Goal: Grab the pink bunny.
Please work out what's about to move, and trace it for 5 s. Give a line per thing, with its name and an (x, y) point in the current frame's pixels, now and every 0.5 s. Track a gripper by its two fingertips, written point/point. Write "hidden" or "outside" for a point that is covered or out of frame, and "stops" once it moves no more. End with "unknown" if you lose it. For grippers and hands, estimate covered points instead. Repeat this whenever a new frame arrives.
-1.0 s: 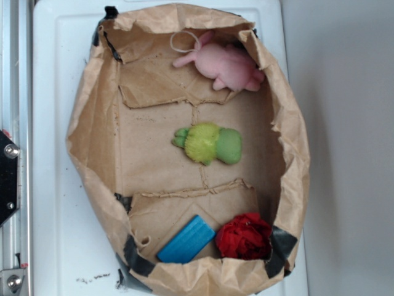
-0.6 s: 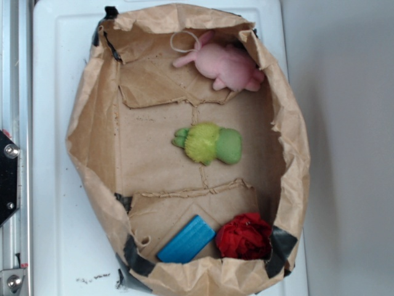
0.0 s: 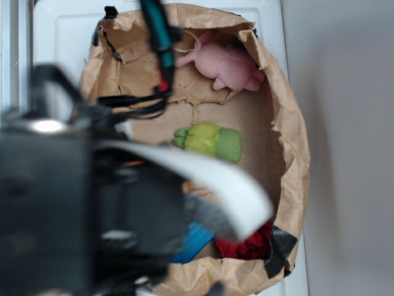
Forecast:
black robot gripper: (123, 271)/(132, 179) (180, 202)/(189, 117) (190, 168)/(194, 99) (186, 170)/(193, 105) (192, 165)/(202, 105) (210, 150)/(220, 91) (223, 139)/(234, 77) (221, 136)/(233, 73) (211, 120)/(225, 55) (200, 112)/(219, 46) (198, 110)/(215, 46)

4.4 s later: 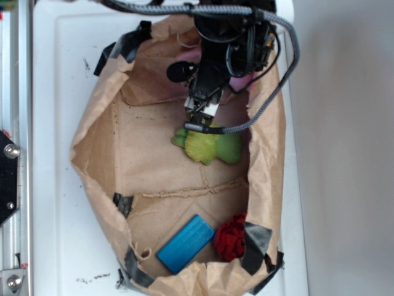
pink plush bunny: (224, 65) (224, 65) (223, 66) (223, 66) (222, 68) (222, 71) (222, 70) (220, 68) (212, 65) (205, 62) (189, 51)
black robot gripper: (201, 112)/(219, 46) (199, 110)/(216, 46) (197, 108)/(213, 46) (195, 106)/(210, 46) (198, 104)/(211, 47) (202, 102)/(213, 48) (203, 92)/(211, 52) (200, 82)/(206, 55) (189, 78)/(196, 51) (178, 74)/(185, 48) (154, 66)/(163, 38)

